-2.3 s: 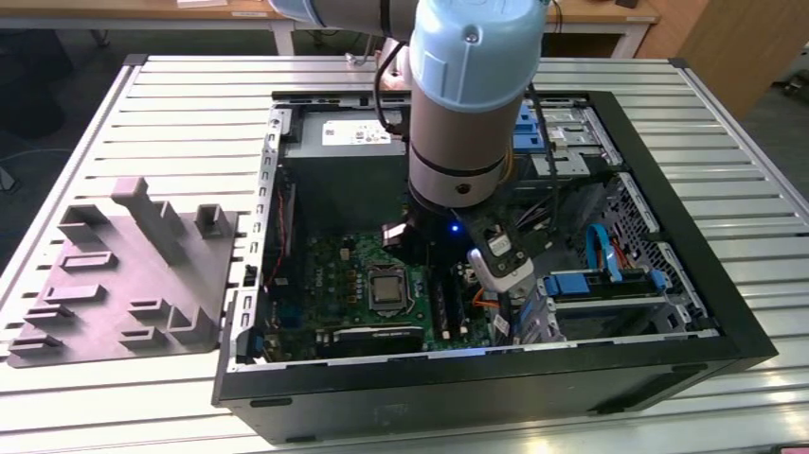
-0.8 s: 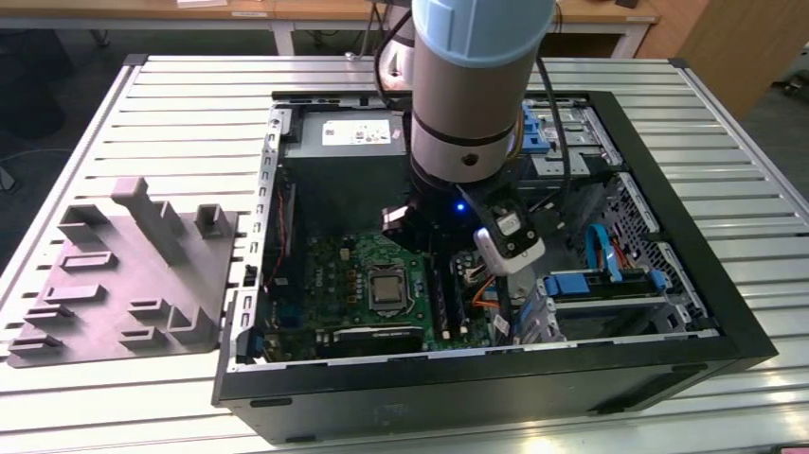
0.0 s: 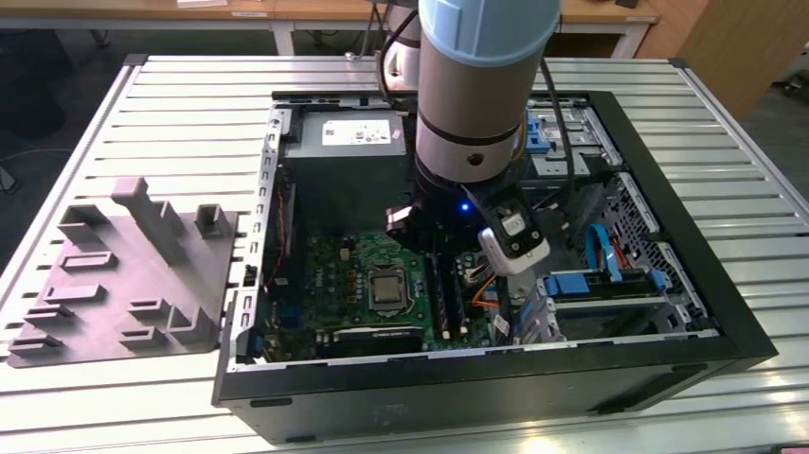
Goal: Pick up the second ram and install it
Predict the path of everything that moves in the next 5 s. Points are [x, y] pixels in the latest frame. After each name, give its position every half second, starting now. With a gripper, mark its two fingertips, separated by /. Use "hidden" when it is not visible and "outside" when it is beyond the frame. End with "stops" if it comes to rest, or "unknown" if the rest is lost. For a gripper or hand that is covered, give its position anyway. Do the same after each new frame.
gripper: [451, 270]/[443, 270] [451, 271]/[444, 271] [451, 272]/[444, 272] [451, 272]/[444, 273] [451, 272]/[444, 273] [450, 273]/[446, 273] [448, 273]/[448, 273] [447, 271]/[447, 271] [446, 264]/[446, 264] [445, 257]/[445, 257] [444, 252]/[443, 252]

